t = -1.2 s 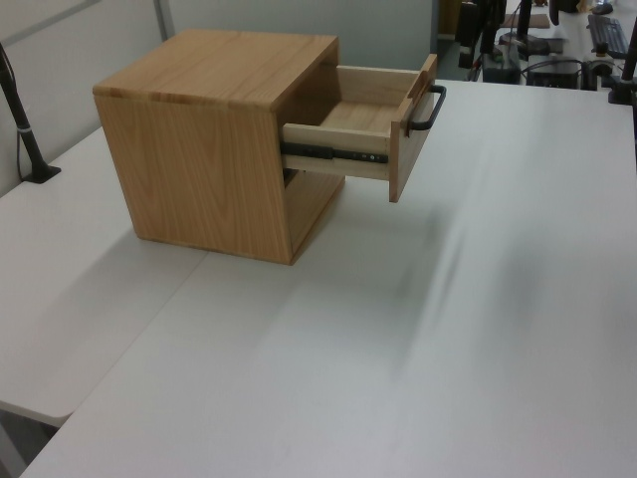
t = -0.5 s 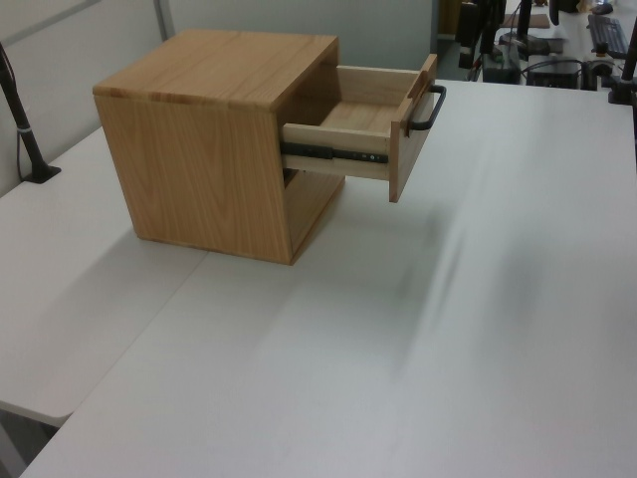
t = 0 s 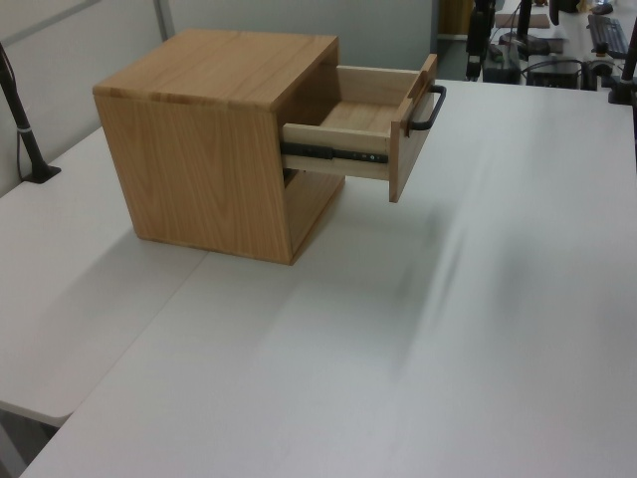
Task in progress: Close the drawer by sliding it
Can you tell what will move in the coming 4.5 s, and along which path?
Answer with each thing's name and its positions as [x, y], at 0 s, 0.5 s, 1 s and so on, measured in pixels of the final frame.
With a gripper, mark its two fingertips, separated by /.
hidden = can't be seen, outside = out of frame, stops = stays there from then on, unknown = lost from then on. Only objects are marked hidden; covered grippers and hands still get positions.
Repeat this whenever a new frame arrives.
wooden drawer with black handle: [366, 125] [366, 125] [364, 125] [342, 123] [305, 120] [276, 117] [268, 116] stops
gripper: [479, 62]/[473, 78] [479, 101]/[474, 113] [447, 123]/[447, 124] [416, 122]/[416, 122] [376, 124]/[376, 124] [339, 109]/[339, 109] [332, 103]/[332, 103] [381, 90]/[381, 90] [464, 71]/[462, 72] [487, 61]/[469, 77]

